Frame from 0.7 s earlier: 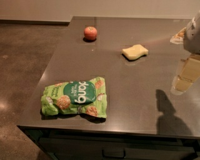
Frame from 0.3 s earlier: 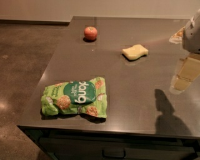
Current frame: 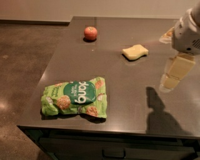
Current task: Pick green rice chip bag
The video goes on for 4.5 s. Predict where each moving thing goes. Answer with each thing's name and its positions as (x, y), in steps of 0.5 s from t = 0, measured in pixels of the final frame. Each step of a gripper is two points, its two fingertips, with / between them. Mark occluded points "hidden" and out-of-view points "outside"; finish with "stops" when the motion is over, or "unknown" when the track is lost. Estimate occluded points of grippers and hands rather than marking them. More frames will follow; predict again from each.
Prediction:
green rice chip bag: (75, 98) (75, 98) (75, 98) (75, 98) (75, 98) (75, 98) (75, 95) (75, 91) (78, 81) (80, 66)
robot gripper: (164, 90)/(161, 40) (142, 96)/(138, 47) (120, 104)/(116, 56) (100, 112)/(98, 66) (89, 115)/(89, 72) (83, 115)/(83, 77) (83, 108)/(83, 82) (85, 99)/(85, 83) (88, 87)/(89, 73) (92, 72)/(92, 59)

